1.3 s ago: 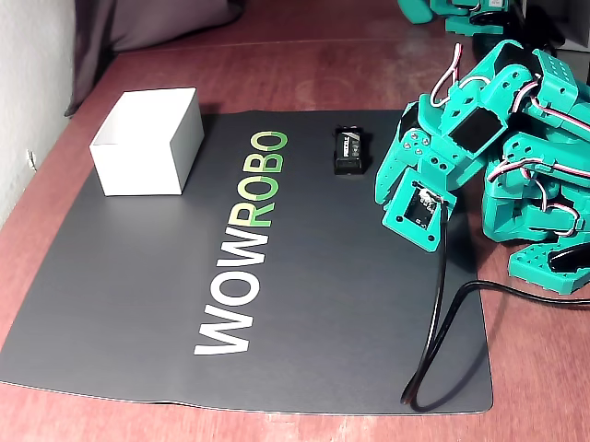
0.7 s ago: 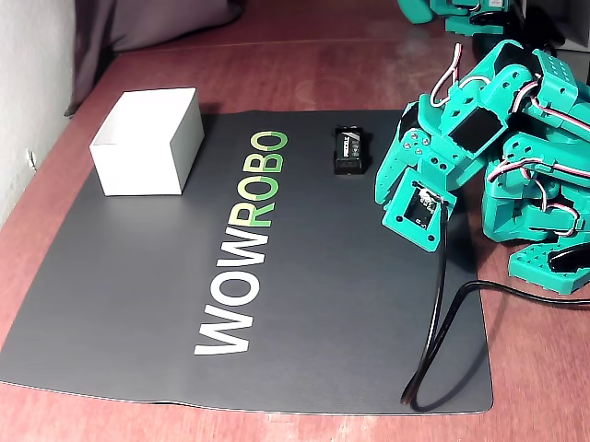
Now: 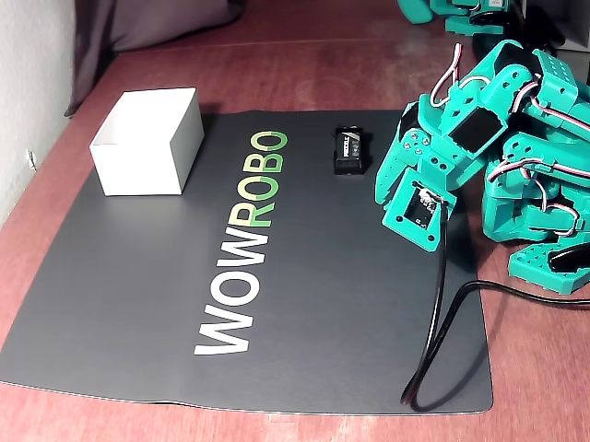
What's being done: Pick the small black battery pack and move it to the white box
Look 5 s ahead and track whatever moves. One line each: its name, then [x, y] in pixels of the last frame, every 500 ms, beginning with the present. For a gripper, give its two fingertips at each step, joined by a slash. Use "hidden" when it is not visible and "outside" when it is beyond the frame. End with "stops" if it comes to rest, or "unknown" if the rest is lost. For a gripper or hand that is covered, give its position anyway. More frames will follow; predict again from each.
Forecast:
gripper: [373, 206]/[373, 204] [373, 206]/[373, 204] [373, 206]/[373, 204] [373, 206]/[373, 204] [373, 206]/[373, 205] [375, 214]/[376, 213] [352, 179]/[352, 178] [358, 192]/[358, 190] [358, 189]/[359, 165] [348, 163]/[354, 142] [362, 145]/[361, 125]

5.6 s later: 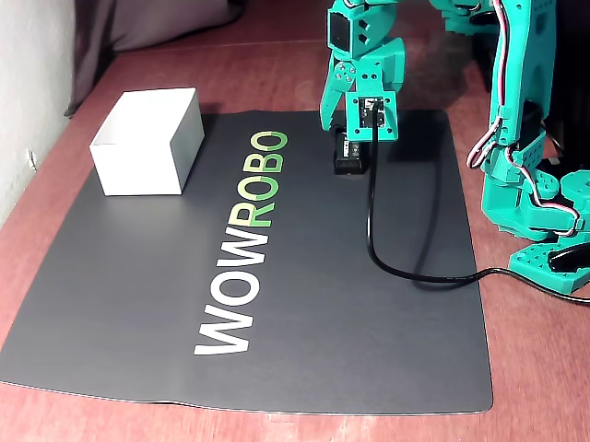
gripper: [359, 136]/[359, 118] [349, 147]/[349, 128] [355, 154]/[356, 136] [360, 165]/[360, 148] [353, 163]/[354, 145] [358, 168]/[359, 150] [365, 170]/[366, 153] [367, 169]/[368, 152] [366, 169]/[368, 151] [365, 167]/[366, 156] [368, 167]/[367, 156]

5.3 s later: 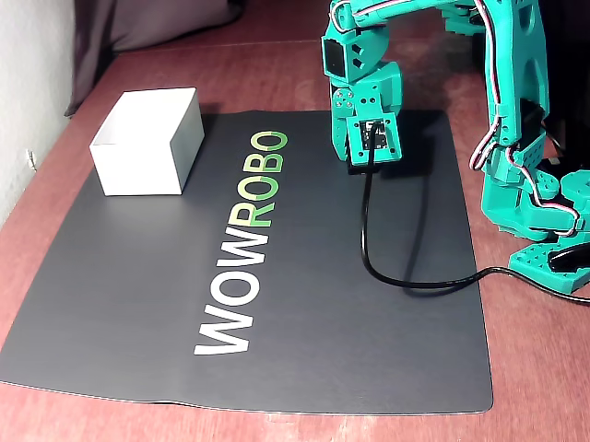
small black battery pack: [360, 151] [368, 151] [364, 149] [311, 121] [204, 68] [142, 53] [125, 63] [131, 87] [131, 89] [133, 92] [142, 102]
gripper: [368, 167]/[367, 156] [370, 166]/[368, 156] [376, 163]/[375, 155] [320, 134]/[319, 124] [197, 72]/[199, 58] [116, 50]/[119, 35] [119, 70]/[122, 55] [127, 97]/[130, 83] [128, 102]/[129, 88] [131, 102]/[126, 87] [153, 120]/[145, 107]

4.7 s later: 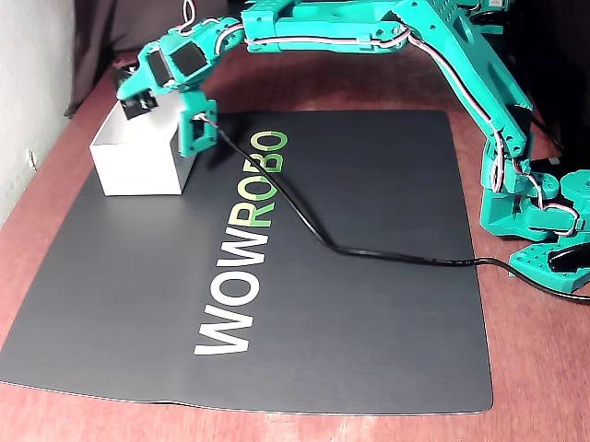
small black battery pack: [135, 93] [148, 108] [150, 110] [133, 148] [129, 157] stops
white open box: [147, 142] [147, 142] [147, 142] [138, 145] stops
gripper: [136, 104]/[130, 90] [153, 120]/[145, 107] [153, 120]/[145, 107] [151, 117]/[140, 98] [155, 111]/[147, 91] [176, 109]/[179, 92] [209, 106]/[215, 89] [262, 116]/[266, 99] [313, 142]/[316, 123] [347, 171]/[350, 153] [367, 196]/[366, 177]

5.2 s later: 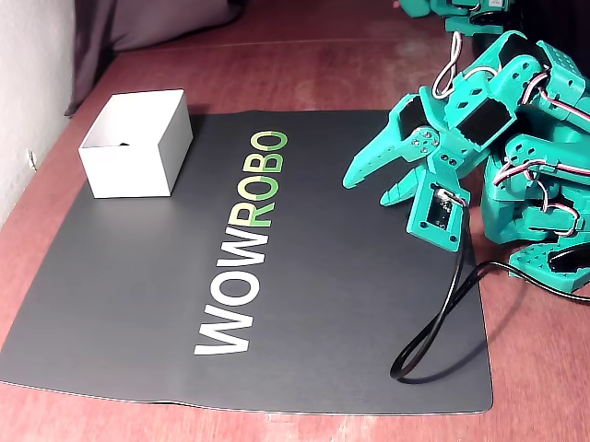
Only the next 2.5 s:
gripper: [369, 203]/[368, 184] [372, 213]/[370, 202] [373, 213]/[373, 212] stops

